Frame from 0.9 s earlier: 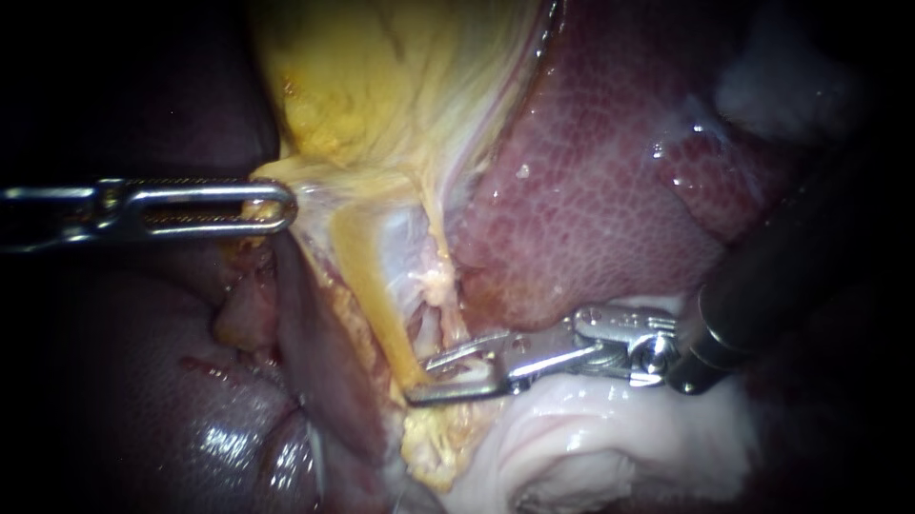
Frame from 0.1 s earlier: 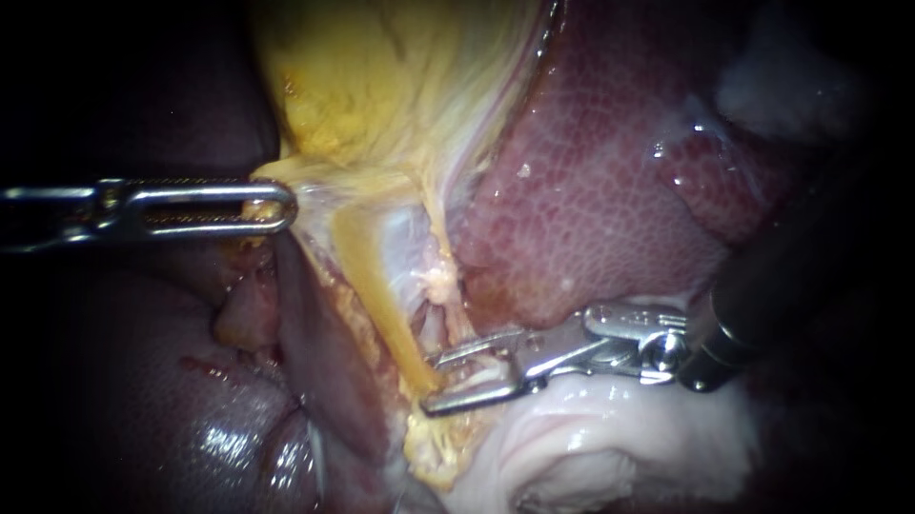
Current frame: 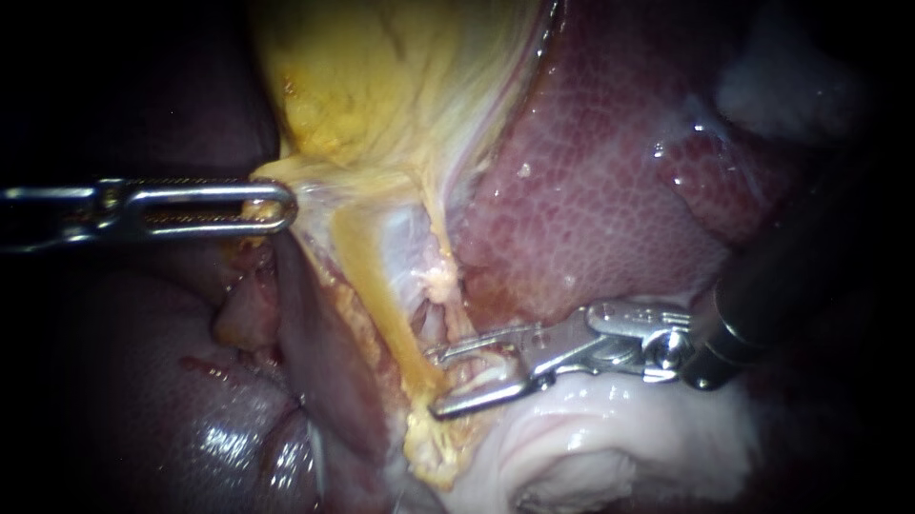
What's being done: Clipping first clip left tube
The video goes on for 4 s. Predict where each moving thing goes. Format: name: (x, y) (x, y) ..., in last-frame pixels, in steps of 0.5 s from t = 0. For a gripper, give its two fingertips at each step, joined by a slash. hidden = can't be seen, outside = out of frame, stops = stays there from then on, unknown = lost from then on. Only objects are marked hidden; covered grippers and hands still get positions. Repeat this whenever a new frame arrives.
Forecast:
yellow tube (cystic duct): (380, 297) (379, 297) (379, 300) (372, 304) (365, 309) (360, 314) (363, 313) (367, 310) (372, 307)
right gripper: (430, 410)/(427, 354) (423, 410)/(420, 347) (399, 405)/(406, 338) (386, 435)/(382, 370) (373, 465)/(358, 402) (361, 473)/(345, 412) (362, 471)/(344, 411) (366, 468)/(344, 409) (370, 464)/(345, 407)

